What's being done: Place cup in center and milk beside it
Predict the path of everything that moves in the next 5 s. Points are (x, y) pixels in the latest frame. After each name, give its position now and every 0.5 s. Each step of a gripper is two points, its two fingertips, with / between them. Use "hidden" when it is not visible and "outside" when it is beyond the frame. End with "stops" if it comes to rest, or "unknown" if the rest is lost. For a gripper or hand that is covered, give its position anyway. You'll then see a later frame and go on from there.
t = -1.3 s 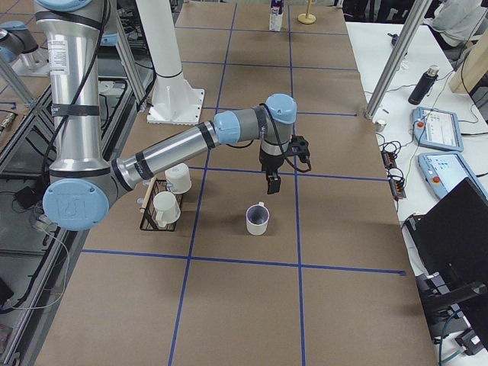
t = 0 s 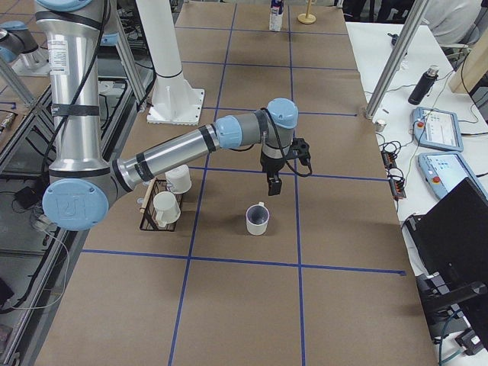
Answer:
white mug with dark interior: (257, 220) (257, 220) (257, 220) (257, 220) (257, 220) (257, 220) (257, 220) (260, 213) (264, 205) (275, 173) (292, 120)
robot's right gripper: (265, 173)/(271, 194) (265, 171)/(270, 193) (267, 179)/(273, 200) (265, 190)/(272, 212) (263, 199)/(270, 220) (267, 212)/(273, 234) (262, 211)/(268, 232) (259, 217)/(263, 234) (262, 223)/(262, 224) (284, 174)/(285, 175) (301, 117)/(301, 118)

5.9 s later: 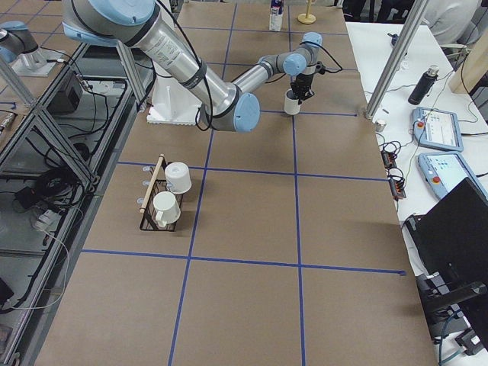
robot's left gripper: (276, 4)/(276, 10) (277, 3)/(276, 10) (277, 3)/(276, 10) (278, 0)/(277, 7) outside outside/(277, 1) outside/(277, 2) outside/(277, 2) outside/(277, 4) outside/(278, 5) (278, 2)/(277, 7)
robot's right gripper: (298, 104)/(299, 104) (297, 106)/(298, 107) (296, 101)/(301, 105) (301, 95)/(313, 106) (294, 113)/(305, 126) (293, 118)/(304, 131) (292, 119)/(303, 132) stops

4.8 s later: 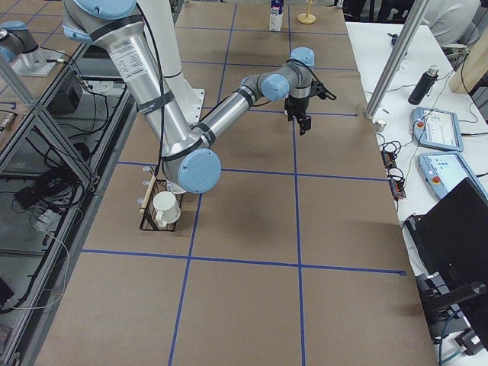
blue and white milk carton: (276, 14) (276, 14) (276, 14) (279, 20) (286, 32) (294, 45) (300, 58) (307, 73) (308, 80) (309, 83) (309, 85)
robot's left gripper: (279, 1)/(277, 7) (277, 2)/(275, 8) (275, 6)/(274, 11) (275, 8)/(274, 12) (288, 2)/(287, 5) (296, 21)/(296, 25) (300, 55)/(301, 61) (308, 69)/(309, 75) (305, 74)/(307, 79) (306, 73)/(308, 81) (310, 58)/(312, 66)
robot's right gripper: (290, 122)/(302, 135) (290, 123)/(301, 136) (289, 123)/(300, 136) (289, 123)/(300, 136) (290, 136)/(300, 150) (280, 163)/(288, 181) (268, 188)/(276, 210) stops

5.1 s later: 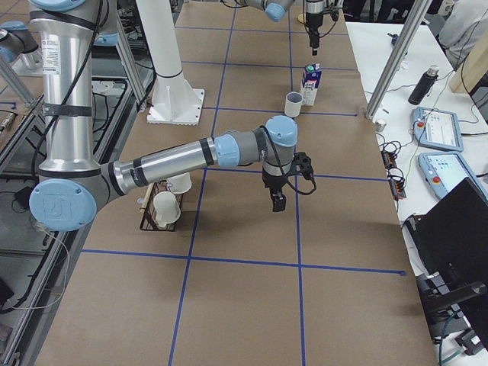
robot's left gripper: (308, 54)/(310, 62) (293, 21)/(292, 29) outside/(281, 7) outside/(272, 3) stops
robot's right gripper: (268, 188)/(276, 210) (270, 187)/(278, 209) (271, 188)/(279, 211) (267, 192)/(274, 215) (261, 201)/(268, 224) (260, 203)/(267, 227) (262, 203)/(269, 227) (268, 200)/(275, 223) (268, 200)/(276, 224) (270, 202)/(277, 225) (272, 200)/(280, 223)

